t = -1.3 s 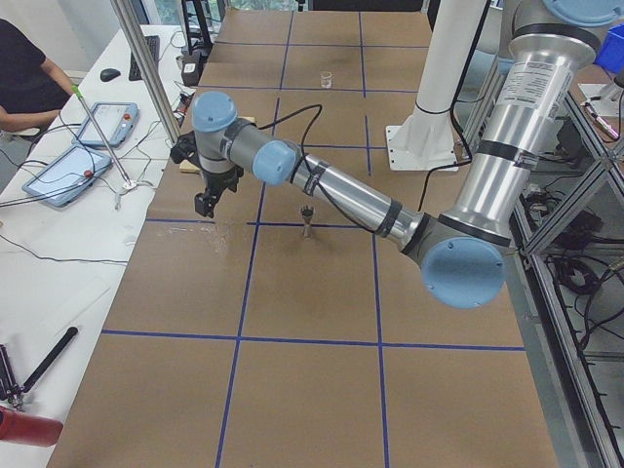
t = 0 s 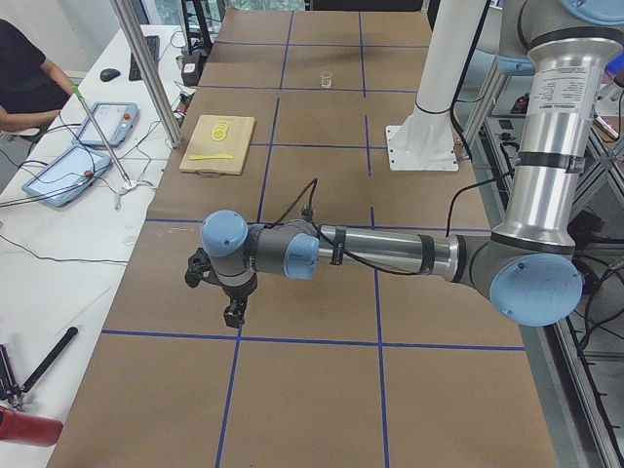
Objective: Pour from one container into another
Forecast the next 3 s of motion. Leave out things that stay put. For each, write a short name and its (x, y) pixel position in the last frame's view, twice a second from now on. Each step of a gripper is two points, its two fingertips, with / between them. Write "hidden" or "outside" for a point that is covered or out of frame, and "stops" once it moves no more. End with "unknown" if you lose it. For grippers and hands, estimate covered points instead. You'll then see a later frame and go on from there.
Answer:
robot's left gripper: (241, 322)/(253, 289) (247, 330)/(259, 297) (247, 329)/(260, 295) (248, 330)/(261, 297) stops

